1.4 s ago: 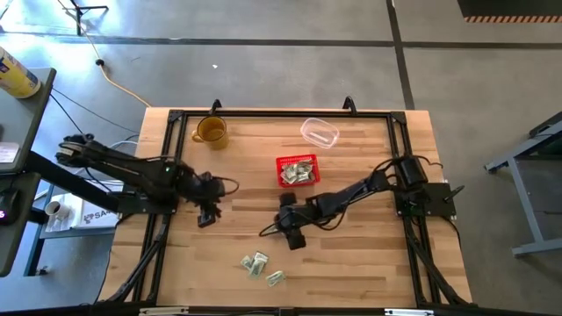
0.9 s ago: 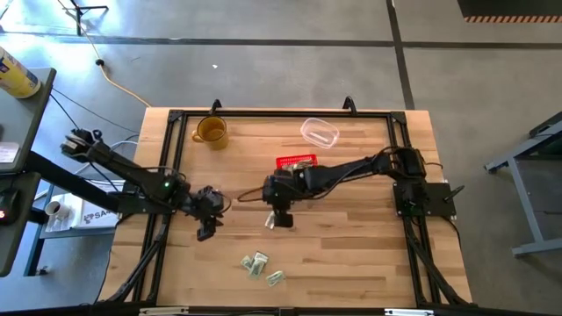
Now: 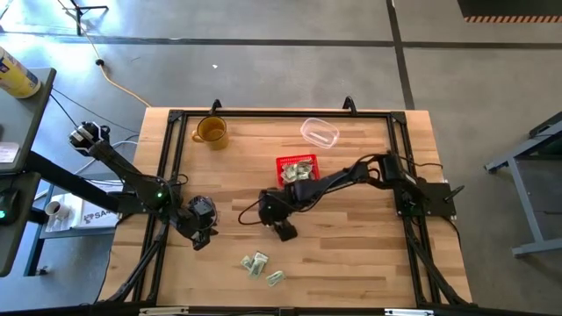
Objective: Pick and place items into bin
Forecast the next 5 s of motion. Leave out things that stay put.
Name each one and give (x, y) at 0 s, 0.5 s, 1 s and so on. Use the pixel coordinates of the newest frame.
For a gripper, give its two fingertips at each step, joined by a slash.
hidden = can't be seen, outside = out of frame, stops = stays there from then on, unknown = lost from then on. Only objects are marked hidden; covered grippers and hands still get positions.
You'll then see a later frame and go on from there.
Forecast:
robot's left gripper: (216, 225)/(218, 234) (220, 219)/(222, 228) (235, 231)/(234, 242) (240, 235)/(240, 245) (241, 233)/(242, 243) (237, 231)/(238, 241) (237, 231)/(238, 240) (240, 233)/(241, 242) (242, 241)/(242, 251) (251, 256)/(247, 272) (247, 255)/(246, 259)
robot's right gripper: (274, 225)/(268, 212) (274, 204)/(274, 203) (293, 177)/(294, 172) (295, 205)/(292, 190) (291, 207)/(288, 192) (292, 208)/(290, 197) (299, 213)/(299, 212) (298, 160)/(298, 160) (301, 190)/(302, 177) (312, 234)/(310, 214) (334, 238)/(335, 219)

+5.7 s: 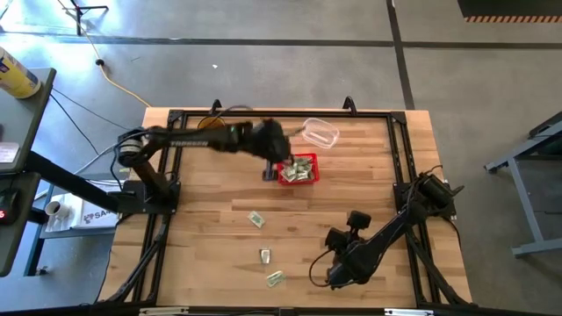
small green-white packet: (256, 219) (256, 219) (256, 219) (256, 219) (256, 219) (256, 215) (256, 214) (256, 214) (258, 218) hidden (294, 167)
small silvery packet: (264, 255) (264, 255) (264, 255) (264, 255) (264, 255) (260, 237) (259, 230) (259, 230) (260, 232) stops
small green-white packet: (276, 278) (276, 278) (276, 278) (276, 278) (272, 275) hidden hidden (299, 165) stops
robot's left gripper: (288, 159)/(288, 160) (268, 177)/(268, 188) (229, 210)/(231, 220) (224, 211)/(226, 220) (224, 210)/(226, 218) (225, 205)/(228, 214) (235, 200)/(238, 209) (251, 208)/(249, 221) (259, 214)/(254, 224) (287, 178)/(287, 179) (278, 179)/(278, 192)
robot's right gripper: (343, 238)/(350, 221) (327, 239)/(329, 220) (294, 276)/(285, 257) (283, 288)/(275, 269) (278, 276)/(276, 268) (292, 213)/(292, 213) (302, 169)/(303, 167) (315, 195)/(317, 178) (321, 220)/(326, 199) (346, 251)/(355, 234) (332, 252)/(335, 233)

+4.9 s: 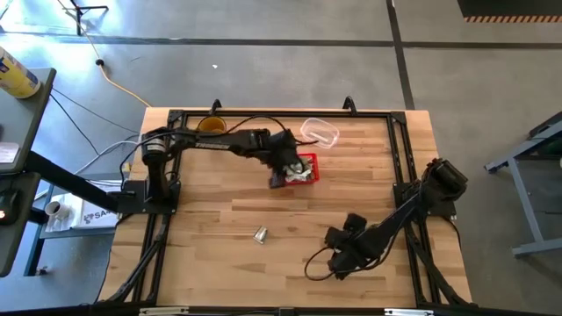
small silvery packet: (261, 234) (261, 234) (261, 234) hidden hidden hidden hidden hidden (297, 169) stops
robot's left gripper: (290, 164)/(290, 174) (239, 197)/(240, 212) (216, 202)/(222, 213) (217, 199)/(222, 211) (220, 188)/(225, 200) (225, 152)/(232, 163) (245, 171)/(244, 182) (203, 157)/(199, 169) (213, 168)/(211, 177) (215, 182)/(217, 189) (212, 184)/(215, 191)
robot's right gripper: (336, 251)/(343, 233) (293, 248)/(287, 229) (263, 243)/(254, 226) (271, 221)/(271, 220) (287, 166)/(288, 163) (299, 185)/(302, 170) (306, 196)/(311, 179) (359, 172)/(358, 159) (369, 173)/(367, 157) (353, 188)/(352, 173) (353, 189)/(352, 174)

